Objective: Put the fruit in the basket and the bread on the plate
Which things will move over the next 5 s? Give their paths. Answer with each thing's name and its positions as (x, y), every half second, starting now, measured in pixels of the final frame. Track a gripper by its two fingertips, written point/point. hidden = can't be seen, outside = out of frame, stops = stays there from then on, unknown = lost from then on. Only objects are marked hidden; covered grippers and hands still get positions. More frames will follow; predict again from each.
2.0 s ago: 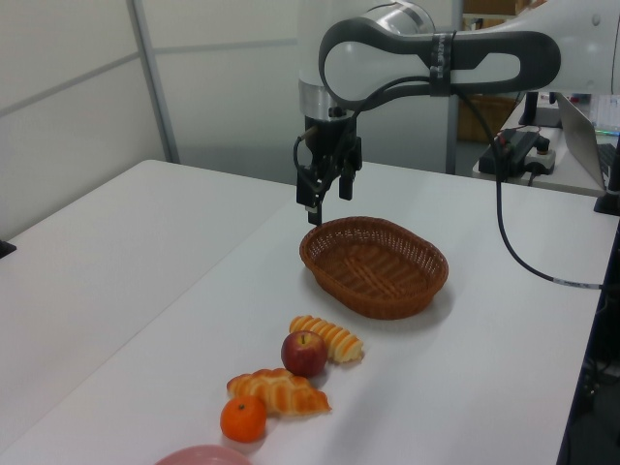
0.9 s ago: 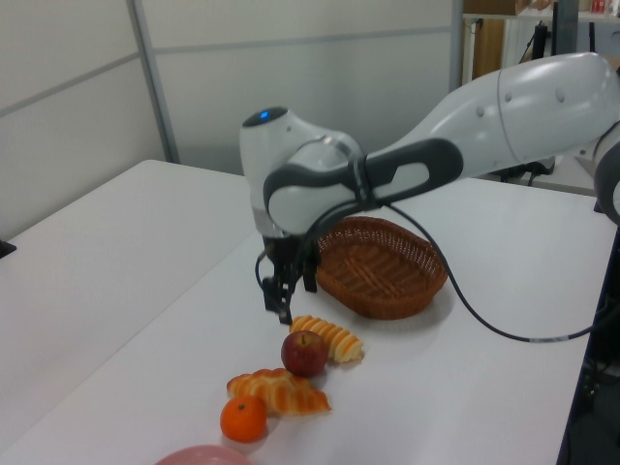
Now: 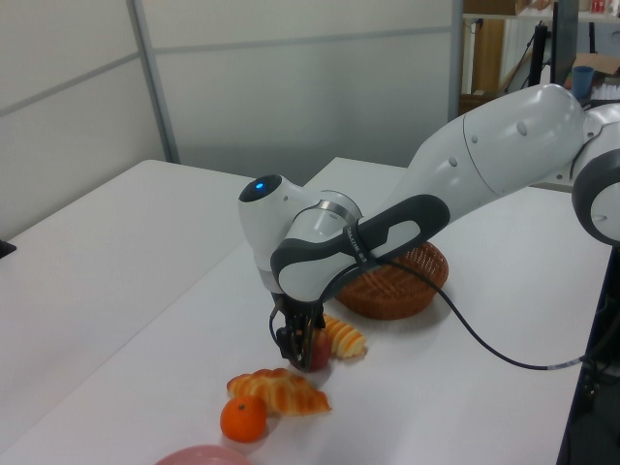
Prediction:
red apple: (309, 349) (307, 344) (318, 248) (357, 249) (363, 263) (359, 269) stops
striped bread roll: (330, 334) (330, 334) (330, 334) (330, 334) (330, 334) (330, 334) (330, 334) (330, 334) (330, 334) (325, 331) (308, 328)
gripper: (320, 328)/(303, 364) (318, 328)/(302, 360) (332, 235)/(308, 259) (378, 225)/(358, 246) (377, 250)/(358, 272) (362, 241)/(340, 263) (346, 283)/(325, 309) (350, 319)/(331, 348) (355, 319)/(340, 346) (351, 334)/(346, 343) (329, 328)/(326, 333)

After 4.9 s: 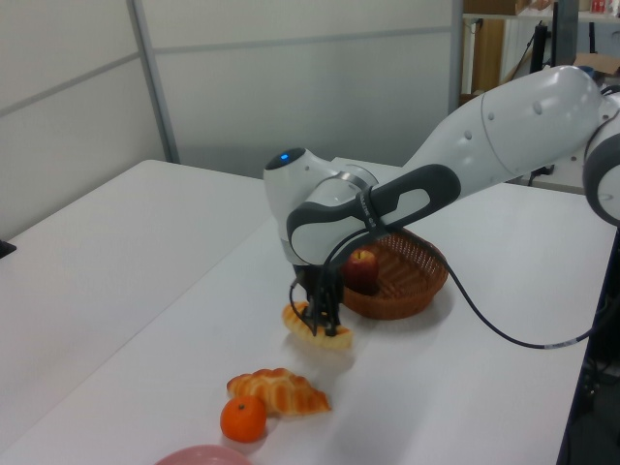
striped bread roll: (317, 326) (256, 338) (232, 420) (223, 463) hidden hidden hidden hidden hidden hidden hidden
orange: (243, 418) (243, 418) (243, 418) hidden hidden (243, 418) (243, 418) (243, 418) (243, 418) (244, 410) (229, 343)
gripper: (336, 329)/(333, 335) (281, 342)/(278, 349) (260, 423)/(255, 433) outside outside (249, 437)/outside (270, 373)/(245, 419) (265, 388)/(241, 432) (262, 392)/(237, 435) (261, 396)/(242, 430) (245, 335)/(222, 364)

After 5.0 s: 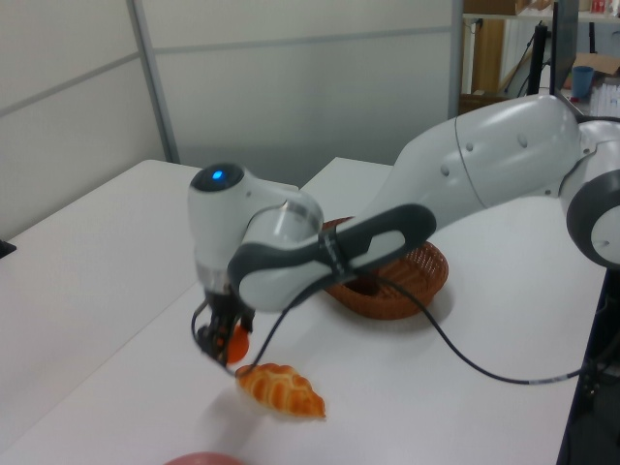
orange: (229, 343) (316, 233) (338, 238) (347, 250) (347, 250) hidden (347, 250) (347, 250) hidden (347, 250) (347, 250)
croissant: (280, 390) (280, 390) (280, 390) (280, 390) (280, 390) (280, 390) (280, 390) (280, 390) (258, 388) (201, 443) hidden
gripper: (245, 335)/(222, 364) (328, 230)/(304, 248) (368, 220)/(347, 238) (357, 220)/(330, 240) (315, 248)/(287, 270) (294, 335)/(269, 367) (294, 375)/(271, 412) (289, 381)/(276, 401) (263, 382)/(260, 387) (208, 436)/(206, 441) outside

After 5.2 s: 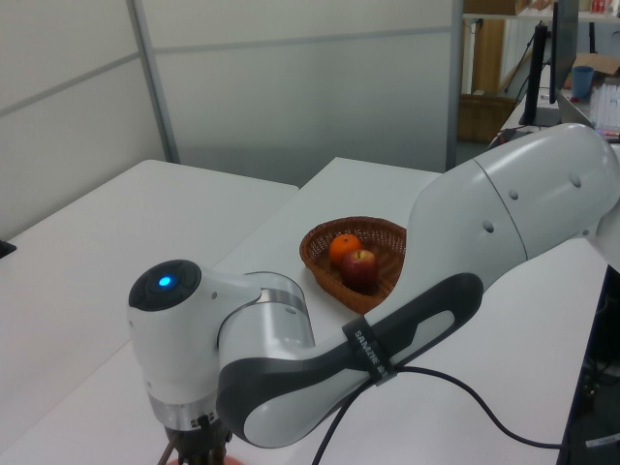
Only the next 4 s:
gripper: outside (229, 381)/(199, 428) (320, 218)/(285, 246) (378, 177)/(346, 200) (378, 196)/(346, 218) (370, 196)/(338, 217) (359, 194)/(326, 215) stops

